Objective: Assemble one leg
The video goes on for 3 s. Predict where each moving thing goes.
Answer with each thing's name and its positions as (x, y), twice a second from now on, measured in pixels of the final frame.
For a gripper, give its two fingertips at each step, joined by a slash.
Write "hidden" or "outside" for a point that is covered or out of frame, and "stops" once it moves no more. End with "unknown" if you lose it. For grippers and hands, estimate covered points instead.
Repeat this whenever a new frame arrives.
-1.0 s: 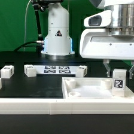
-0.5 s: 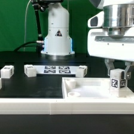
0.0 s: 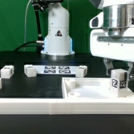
white table leg with tags: (119, 83) (119, 83) (120, 84) (120, 84) (120, 84) (118, 84) (112, 83)
white square tabletop: (97, 91) (97, 91) (97, 91) (97, 91) (97, 91) (96, 90) (91, 89)
gripper: (113, 76)/(128, 79) (110, 76)/outside (110, 78)/outside (109, 78)/(133, 77) (116, 78)/(126, 77) (114, 78)/(126, 78) (109, 77)/(122, 78)

